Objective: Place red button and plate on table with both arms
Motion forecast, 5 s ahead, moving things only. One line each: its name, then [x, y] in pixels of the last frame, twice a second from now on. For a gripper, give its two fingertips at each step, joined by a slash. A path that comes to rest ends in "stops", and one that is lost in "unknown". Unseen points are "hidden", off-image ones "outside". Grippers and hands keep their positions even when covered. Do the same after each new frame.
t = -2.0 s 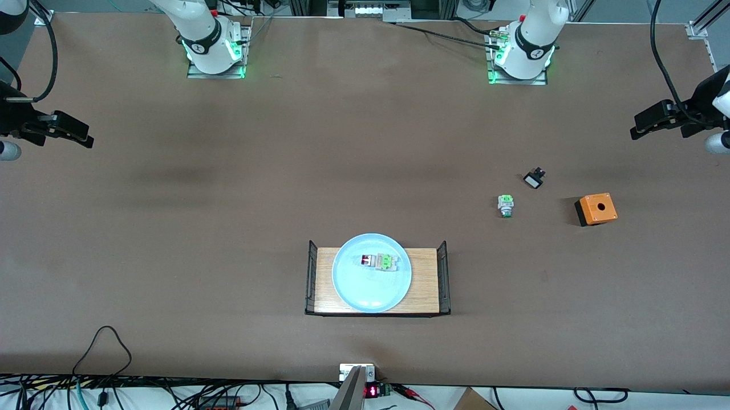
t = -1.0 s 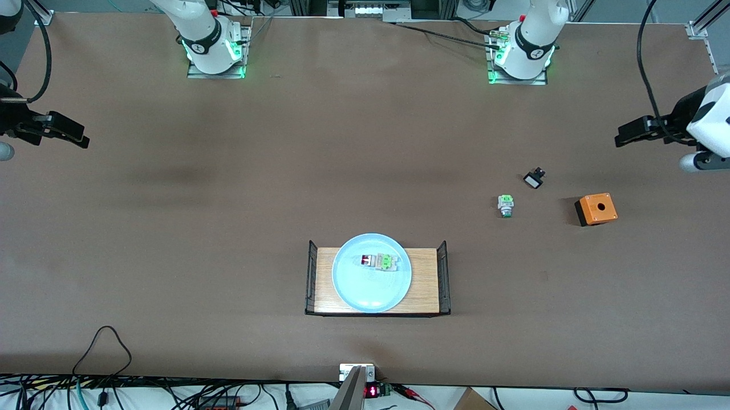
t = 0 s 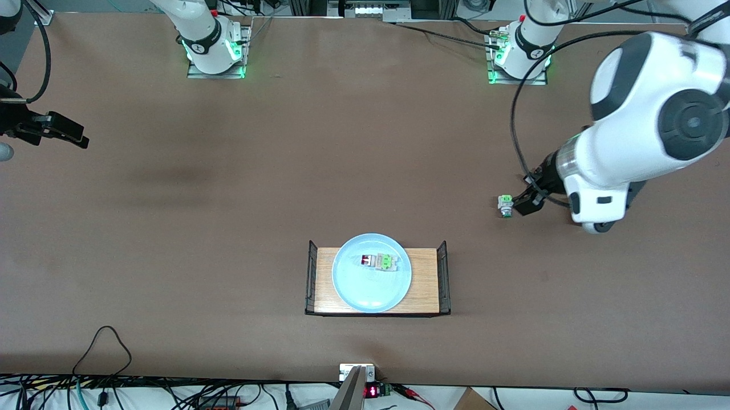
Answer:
red button with white and green body: [380, 262] [380, 262] [380, 262] [380, 262] [380, 262] [379, 262] [379, 263] [379, 265] [391, 266] [422, 260] [470, 260]
robot's left gripper: [516, 201]/[542, 170] [466, 234]/[480, 197] [423, 252]/[430, 214] [391, 263]/[399, 228] [386, 269]/[394, 235] [381, 281]/[389, 249] [376, 279]/[384, 250] [378, 275]/[382, 261] [388, 278]/[393, 263] [418, 269]/[427, 255] [479, 269]/[491, 256]

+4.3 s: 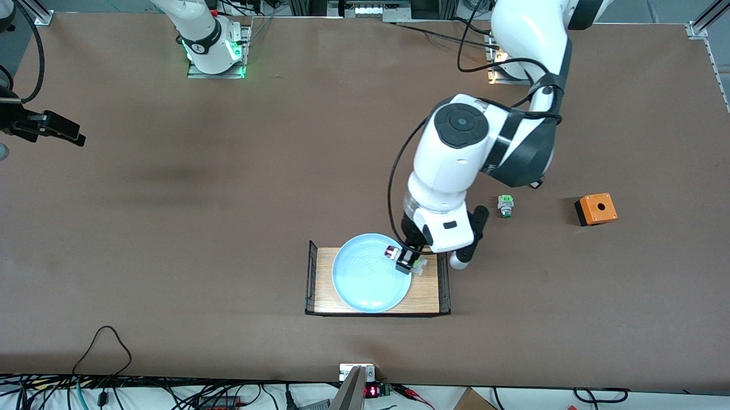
red button with white and green body: [406, 260] [454, 260] [503, 260] [545, 259] [557, 256] [566, 254] [561, 253] [555, 252] stops
robot's left gripper: [404, 270]/[412, 255] [454, 271]/[466, 257] [508, 267]/[522, 257] [539, 265]/[554, 258] [552, 263]/[566, 259] [560, 258]/[573, 257] [550, 255]/[563, 255] [549, 255]/[561, 255] [544, 257]/[564, 257] [554, 257]/[583, 257] [588, 242]/[623, 239]
robot's right gripper: [38, 138]/[81, 142] [40, 134]/[83, 138] [73, 137]/[120, 135] [125, 154]/[166, 156] [181, 154]/[217, 169] [221, 148]/[255, 165] [260, 154]/[288, 177] [276, 161]/[303, 184] [308, 197]/[331, 222] [325, 211]/[346, 235] [334, 220]/[353, 244]

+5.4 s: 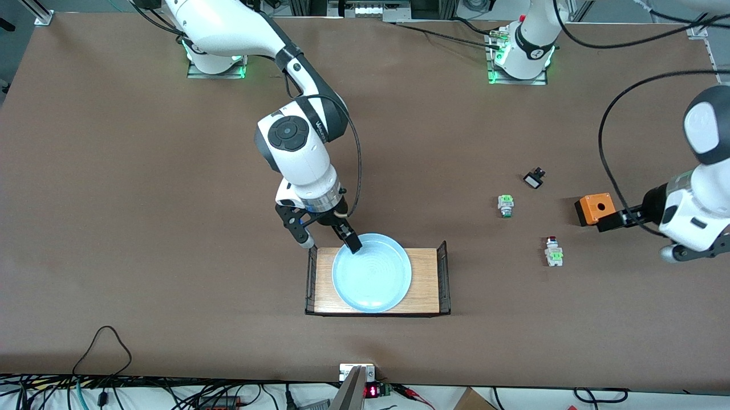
light blue plate: [372, 273] [372, 273] [372, 273] [372, 273] [371, 273] [375, 272] [369, 272] [361, 273] [347, 271] [318, 259] [279, 236]
robot's left gripper: [601, 227]/[639, 218] [621, 200]/[661, 191] [629, 179]/[674, 176] [626, 162]/[672, 161] [623, 158]/[669, 158] [626, 158]/[671, 156] [623, 150]/[668, 149] stops
robot's right gripper: [336, 227]/[354, 251] [335, 229]/[354, 252] [338, 233]/[354, 253] [346, 239]/[352, 248] [349, 243]/[349, 244] [353, 242]/[353, 242] [346, 239]/[347, 240] [336, 238]/[337, 239] [327, 234]/[327, 235] [294, 225]/[294, 226] [246, 206]/[247, 207]

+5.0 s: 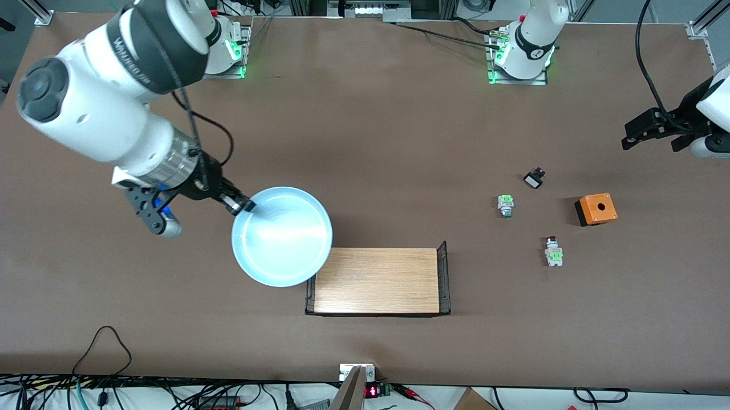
light blue plate: [282, 237] [238, 220] [202, 206] [187, 202] [195, 193] [202, 190] stops
robot's right gripper: [249, 206]/[250, 207] [194, 201]/[195, 202] [160, 202]/[161, 202] [150, 201]/[151, 201] [162, 194]/[163, 194] [165, 190]/[170, 189] [147, 194]/[172, 194] [129, 190]/[163, 191] [87, 180]/[130, 184] [33, 170]/[77, 178] [40, 164]/[84, 169]

